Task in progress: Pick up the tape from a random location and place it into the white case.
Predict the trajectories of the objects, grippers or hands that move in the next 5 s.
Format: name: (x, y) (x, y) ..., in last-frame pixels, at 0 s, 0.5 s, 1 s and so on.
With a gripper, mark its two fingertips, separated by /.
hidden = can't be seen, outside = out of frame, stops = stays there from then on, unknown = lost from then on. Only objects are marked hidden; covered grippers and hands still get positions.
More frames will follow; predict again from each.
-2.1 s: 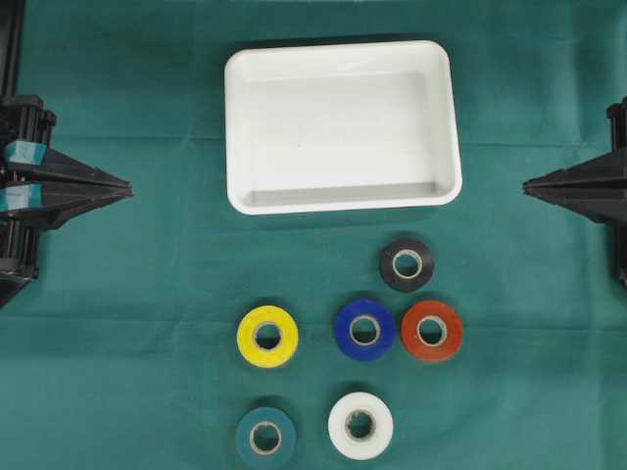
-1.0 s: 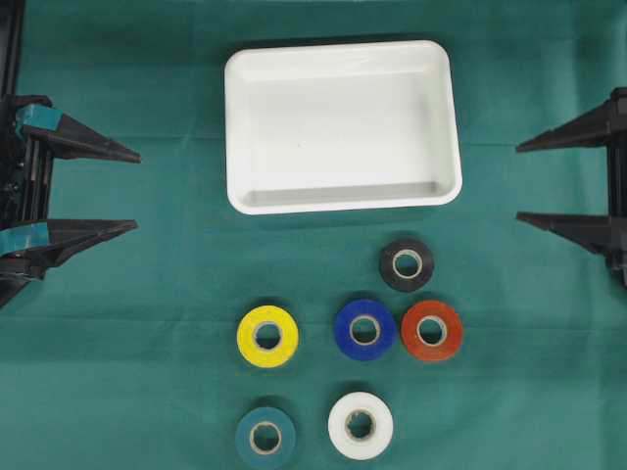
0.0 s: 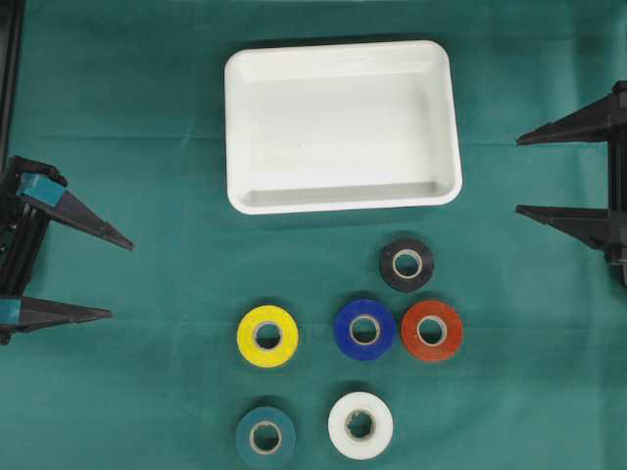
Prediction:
robot's left gripper: (137, 239)/(106, 326) (162, 248)/(132, 334) (253, 290)/(224, 376) (356, 344)/(327, 435) (396, 357)/(368, 446) (391, 365)/(365, 447) (393, 375)/(367, 456) (392, 374)/(365, 456) (391, 367)/(367, 445) (393, 369)/(370, 442) (388, 364)/(367, 431)
robot's right gripper: (525, 217)/(522, 134) (524, 217)/(521, 134) (524, 217)/(522, 134) (523, 218)/(521, 135) (523, 218)/(520, 135) (523, 218)/(520, 134) (520, 220)/(518, 138) (518, 221)/(516, 139) (518, 221)/(516, 139) (508, 224)/(507, 144) (507, 225)/(505, 145)

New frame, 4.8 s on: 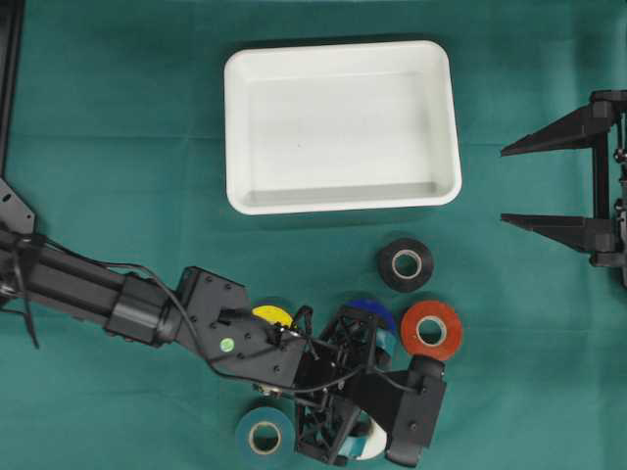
white tape roll: (361, 426) (361, 426) (361, 426) (357, 420) (353, 414) (350, 426) hidden hidden hidden (345, 444) (366, 336)
robot's left gripper: (390, 367)/(369, 436) (388, 365)/(368, 431) (386, 362)/(366, 426) (376, 388)/(371, 404) (370, 387)/(365, 403) (376, 393)/(370, 411) (375, 395)/(367, 415) (375, 412)/(365, 433) (373, 411)/(363, 433) (373, 410)/(363, 432) (383, 295)/(377, 316)

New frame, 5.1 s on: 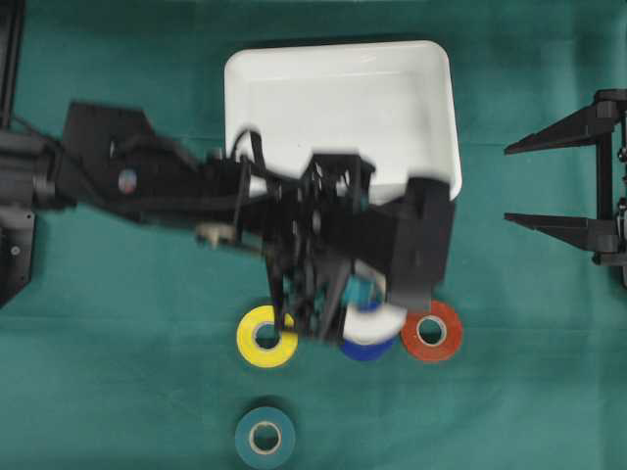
white tape roll: (371, 307) (362, 167) (347, 94) (342, 84) (338, 89) (332, 96) (327, 102) (324, 114) (327, 124) stops
robot's left gripper: (382, 265)/(378, 286) (366, 122)/(368, 142) (340, 41)/(345, 59) (337, 45)/(342, 63) (337, 45)/(341, 63) (328, 59)/(332, 76) (324, 75)/(329, 89) (316, 91)/(321, 104) (325, 80)/(340, 125) (319, 78)/(336, 131) (305, 41)/(325, 101)

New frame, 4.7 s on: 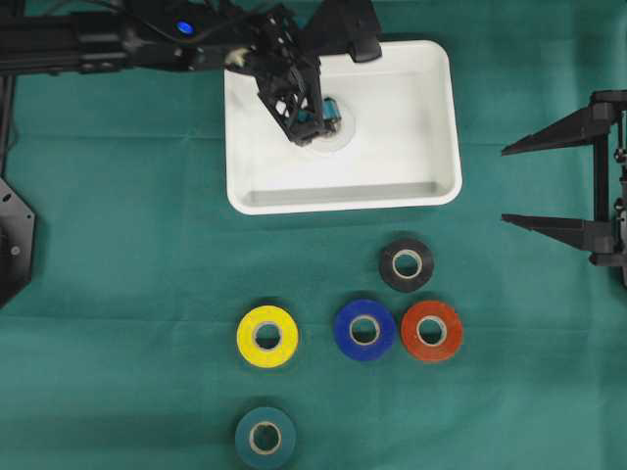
robot's left gripper: (318, 65)/(336, 120) (300, 30)/(320, 93) (318, 131)/(324, 199) (295, 159)/(296, 230) (201, 131)/(203, 210) (138, 143)/(138, 220) (126, 162)/(126, 233) stops
robot's right gripper: (507, 226)/(506, 145) (507, 225)/(506, 143) (507, 224)/(506, 142) (508, 222)/(506, 139) (509, 220)/(508, 137) (509, 221)/(508, 139) (504, 230)/(503, 151) (508, 259)/(499, 180) (512, 281)/(498, 202) (455, 291)/(441, 212) (335, 307)/(323, 228)

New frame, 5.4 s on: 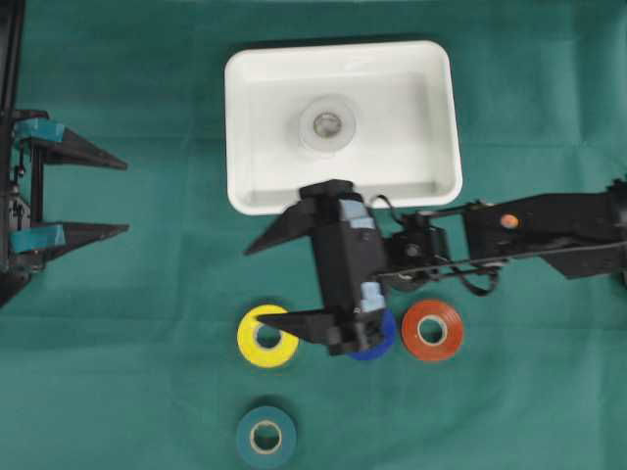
robot's right gripper: (257, 327)/(246, 247) (239, 331)/(229, 251) (246, 329)/(244, 254) (263, 335)/(261, 263) (259, 335)/(258, 263) (259, 335)/(258, 263) (260, 337)/(259, 265) (258, 345)/(258, 279) (257, 350)/(257, 287) (255, 342)/(256, 298) (257, 332)/(257, 308)

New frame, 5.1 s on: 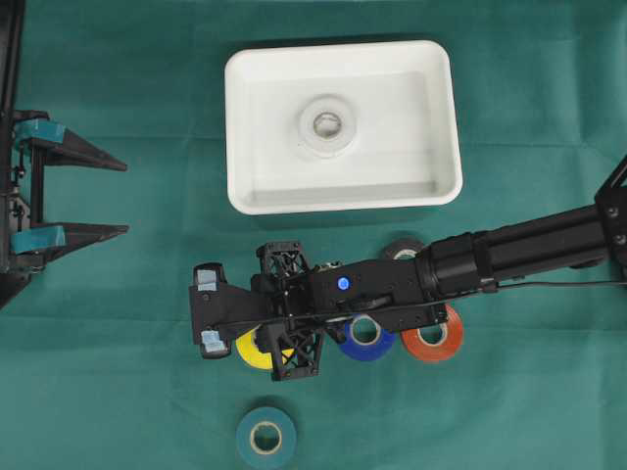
yellow tape roll: (266, 338) (269, 333) (276, 319) (280, 309) (282, 307) (282, 307) (282, 290) (287, 206) (299, 116) (353, 94) (390, 90)
robot's right gripper: (257, 332)/(257, 308) (262, 325)/(261, 300) (272, 310)/(272, 282) (278, 293)/(277, 264) (279, 293)/(278, 263) (279, 293)/(278, 263) (278, 286)/(277, 257) (282, 194)/(287, 166) (294, 88)/(304, 63) (343, 76)/(353, 52) (403, 82)/(414, 59)

